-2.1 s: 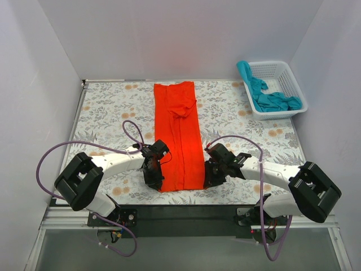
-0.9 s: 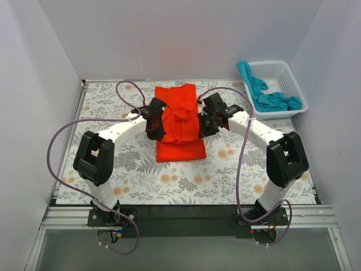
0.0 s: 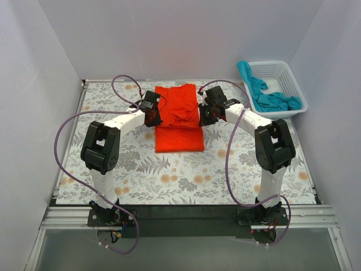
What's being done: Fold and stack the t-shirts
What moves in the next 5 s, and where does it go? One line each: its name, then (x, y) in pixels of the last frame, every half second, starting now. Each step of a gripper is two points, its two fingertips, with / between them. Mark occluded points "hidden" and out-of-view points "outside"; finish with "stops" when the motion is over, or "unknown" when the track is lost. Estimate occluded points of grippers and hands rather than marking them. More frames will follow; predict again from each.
orange-red t-shirt: (178, 119) (178, 119) (178, 119) (178, 120) (177, 124) (174, 130) stops
robot's left gripper: (156, 124)/(157, 124) (155, 125)/(157, 124) (152, 122)/(165, 118) (164, 144)/(166, 143) (164, 152)/(166, 151) (158, 160)/(162, 158) (162, 156)/(165, 155) (162, 159)/(164, 158) (160, 162)/(162, 161) (159, 153)/(162, 151) (157, 144)/(160, 142)
robot's right gripper: (200, 125)/(200, 125) (200, 126)/(200, 126) (191, 122)/(196, 121) (181, 132)/(181, 132) (178, 115)/(179, 114) (178, 131)/(180, 131) (175, 140)/(175, 140) (175, 135)/(175, 135) (176, 116)/(176, 116) (178, 121)/(180, 120) (181, 131)/(183, 130)

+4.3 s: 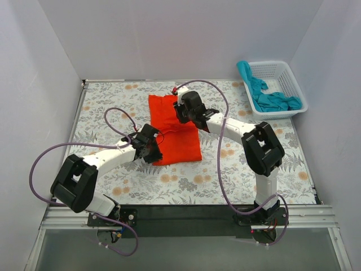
orange-red t-shirt: (174, 129) (174, 129) (174, 129) (174, 128) (173, 127) (174, 125) (174, 125) (177, 129) (177, 129) (179, 131) (180, 134)
robot's left gripper: (158, 160)/(162, 158) (155, 146)/(159, 144) (156, 137)/(158, 136) (154, 127)/(156, 126) (155, 127)/(157, 126) (152, 130)/(156, 125) (152, 149)/(155, 147) (148, 164)/(151, 162) (159, 156)/(161, 154) (157, 165)/(159, 163) (148, 169)/(162, 160)
robot's right gripper: (177, 116)/(180, 115) (180, 128)/(183, 127) (184, 132)/(186, 131) (187, 125)/(189, 124) (189, 127)/(190, 127) (195, 125)/(196, 125) (190, 149)/(191, 149) (198, 157)/(199, 157) (197, 151)/(198, 151) (201, 160)/(202, 161) (203, 160)/(210, 159)

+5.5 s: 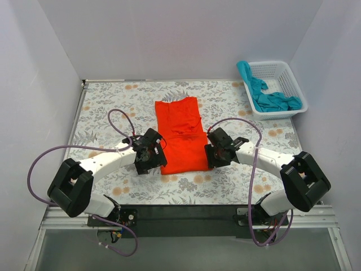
orange-red t-shirt: (182, 136) (182, 136) (182, 136) (182, 136) (182, 136) (182, 140) (184, 159) (183, 154) (183, 149) (183, 146) (182, 143)
robot's left gripper: (148, 172)/(164, 166) (150, 173)/(166, 168) (150, 174)/(167, 169) (154, 173)/(166, 169) (156, 174)/(165, 171) (163, 173)/(164, 172) (159, 198)/(161, 197) (159, 171)/(160, 171) (160, 149)/(161, 148) (156, 133)/(158, 133) (159, 133)/(160, 132)
robot's right gripper: (209, 167)/(217, 165) (209, 168)/(216, 167) (208, 167)/(208, 167) (208, 167)/(208, 167) (207, 167)/(207, 167) (206, 168)/(206, 168) (214, 196)/(214, 196) (214, 170)/(214, 170) (212, 149)/(212, 149) (206, 131)/(206, 131) (203, 130)/(203, 130)

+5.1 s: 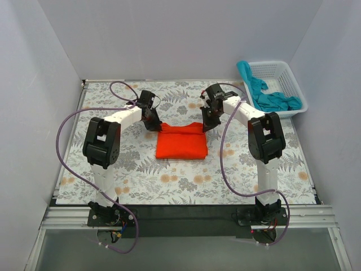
robot's left gripper: (160, 131)/(161, 130) (157, 130)/(162, 127) (160, 124)/(168, 122) (164, 124)/(170, 122) (153, 129)/(168, 122) (133, 143)/(150, 135) (129, 146)/(147, 138) stops
robot's right gripper: (204, 131)/(204, 131) (203, 132)/(206, 132) (196, 125)/(198, 125) (199, 127)/(201, 127) (204, 125)/(210, 125) (221, 139)/(234, 137) (227, 151)/(242, 149) (227, 152)/(243, 151) stops

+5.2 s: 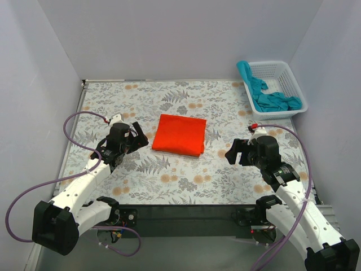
orange-red t-shirt: (180, 135) (180, 135) (180, 135) (180, 136) (177, 140) stops
robot's left gripper: (129, 145)/(146, 137) (129, 145)/(146, 137) (130, 145)/(148, 137) (150, 139)/(161, 133) (163, 145)/(169, 141) (160, 159)/(167, 152) (157, 130)/(161, 124) (155, 130)/(161, 122) (151, 141)/(159, 133) (143, 150)/(152, 143) (156, 152)/(160, 149)
robot's right gripper: (226, 154)/(241, 153) (225, 154)/(240, 154) (222, 156)/(236, 155) (204, 151)/(211, 150) (188, 147)/(191, 147) (195, 153)/(197, 154) (183, 118)/(185, 119) (191, 122)/(193, 123) (173, 139)/(175, 138) (169, 157)/(171, 157) (191, 148)/(193, 148)

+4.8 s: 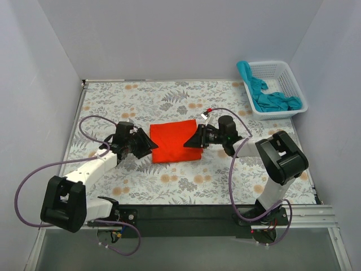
orange-red t-shirt: (175, 142) (175, 142) (175, 142) (175, 142) (172, 142) (169, 141) (168, 141) (168, 139) (142, 124) (124, 113) (123, 111)
robot's left gripper: (152, 151)/(158, 146) (153, 160)/(157, 156) (138, 148)/(149, 142) (133, 150)/(145, 144) (135, 151)/(147, 145) (138, 158)/(152, 148) (141, 157)/(153, 148) (146, 151)/(147, 150) (118, 129)/(119, 128) (93, 126)/(104, 114) (113, 136)/(115, 119)
robot's right gripper: (183, 145)/(185, 145) (195, 154)/(197, 155) (193, 142)/(202, 141) (192, 150)/(201, 148) (189, 150)/(189, 150) (183, 150)/(187, 150) (191, 152)/(201, 151) (202, 152)/(213, 150) (207, 151)/(219, 148) (208, 152)/(220, 149) (211, 151)/(225, 147)

